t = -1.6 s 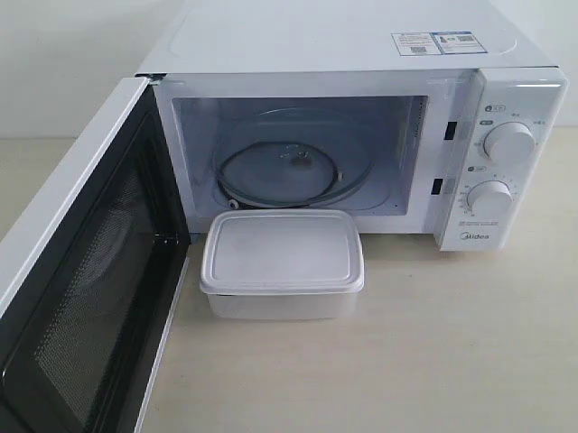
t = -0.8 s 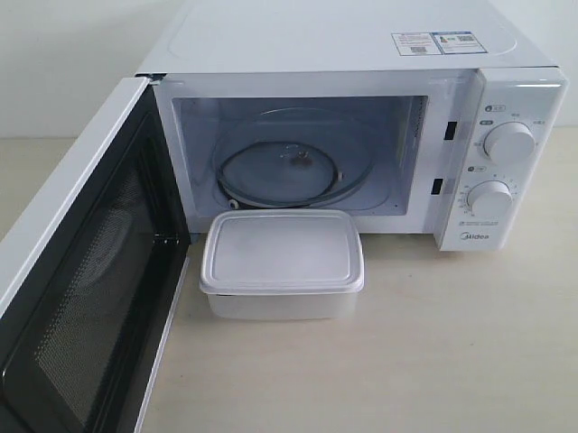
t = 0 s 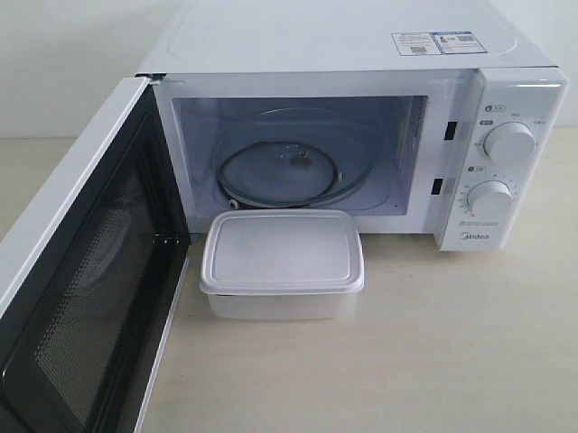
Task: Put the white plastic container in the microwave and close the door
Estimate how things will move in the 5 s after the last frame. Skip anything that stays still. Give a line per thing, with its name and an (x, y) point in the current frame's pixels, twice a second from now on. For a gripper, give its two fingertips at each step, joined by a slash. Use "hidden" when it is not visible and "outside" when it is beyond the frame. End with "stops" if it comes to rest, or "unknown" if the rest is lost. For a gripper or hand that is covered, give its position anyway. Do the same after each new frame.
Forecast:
white plastic container: (282, 263) (282, 263) (282, 263) (282, 263) (282, 263) (282, 263) (282, 263) (282, 263) (282, 263) (282, 263) (255, 267)
robot's right gripper: outside outside outside outside outside (568, 170)/(569, 169) (477, 242)/(477, 242) (393, 251)/(393, 251) (379, 231)/(379, 231) (369, 250)/(369, 250) (289, 350)/(290, 350)

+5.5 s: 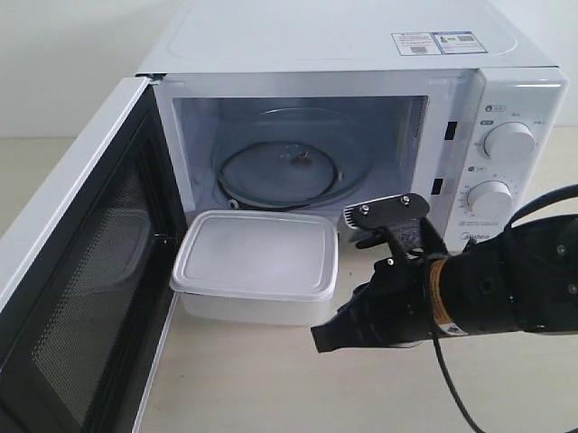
white plastic container: (255, 267) (255, 267) (256, 266) (258, 264) (258, 264) (258, 264) (258, 264) (258, 264) (256, 263) (258, 262) (271, 261)
robot's right gripper: (341, 317)/(341, 317) (297, 320)/(298, 320) (310, 303)/(310, 303) (365, 294)/(366, 294) (368, 316)/(368, 317) (307, 353)/(307, 353) (228, 335)/(232, 340) (257, 298)/(276, 333) (244, 270)/(259, 308) (244, 288)/(247, 295) (271, 290)/(275, 297)

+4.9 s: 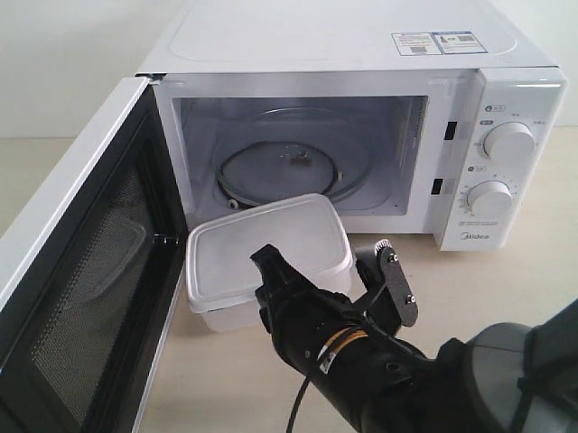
robot's right gripper: (264, 289)/(268, 296) (275, 265)/(276, 266) (268, 271)/(268, 271) (256, 336)/(256, 337) (340, 304)/(340, 305) (318, 299)/(318, 300) (278, 299)/(278, 300) (280, 314)/(295, 356) (274, 275)/(285, 317) (280, 262)/(290, 304) (269, 261)/(280, 302)

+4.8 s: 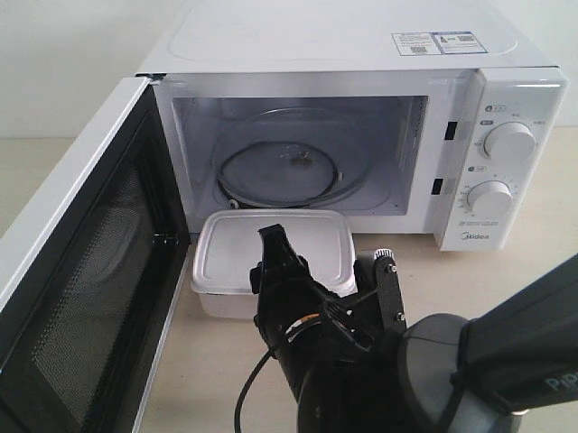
white plastic container: (274, 263) (273, 262) (273, 262) (267, 259) (272, 244) (277, 230) (296, 189) (305, 162) (299, 153) stops
robot's right gripper: (268, 261)/(279, 302) (274, 284)/(277, 293) (274, 284)/(277, 293) (268, 284)/(271, 292) (277, 276)/(279, 283) (282, 255)/(284, 262) (304, 219)/(305, 225) (298, 154)/(299, 161) (302, 133)/(304, 139) (296, 139)/(304, 162) (268, 152)/(268, 152)

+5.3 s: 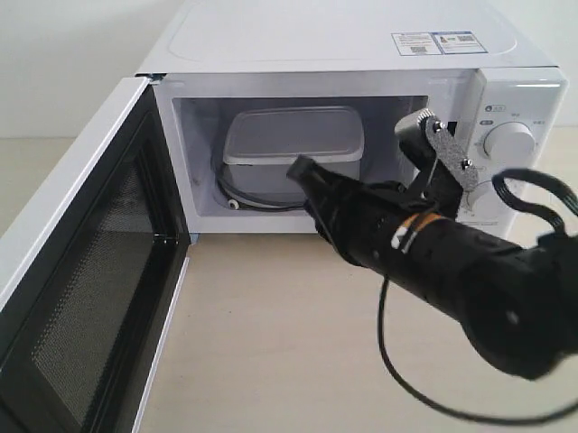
robot's right gripper: (312, 200)/(312, 200) (279, 247)/(279, 247) (279, 250)/(280, 249) (281, 247)/(281, 247) (476, 141)/(476, 141) outside outside outside outside stops

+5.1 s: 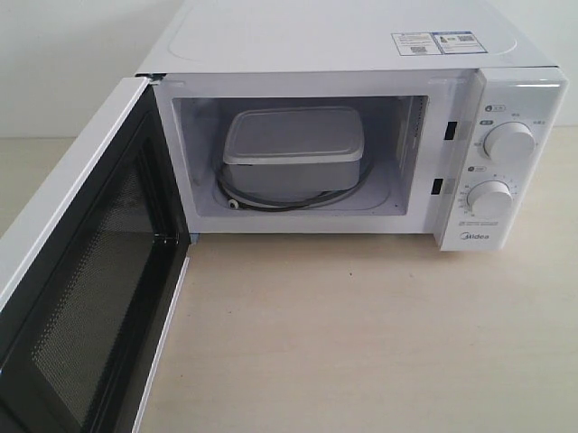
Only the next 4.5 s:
white microwave door: (92, 280) (92, 280) (92, 280) (92, 280) (92, 280) (101, 284) (110, 289) (236, 240) (317, 188) (316, 172)
robot's left gripper: outside outside outside outside outside outside (27, 179)/(30, 179) (195, 170)/(198, 171) (244, 129)/(246, 130) (244, 125)/(246, 126)

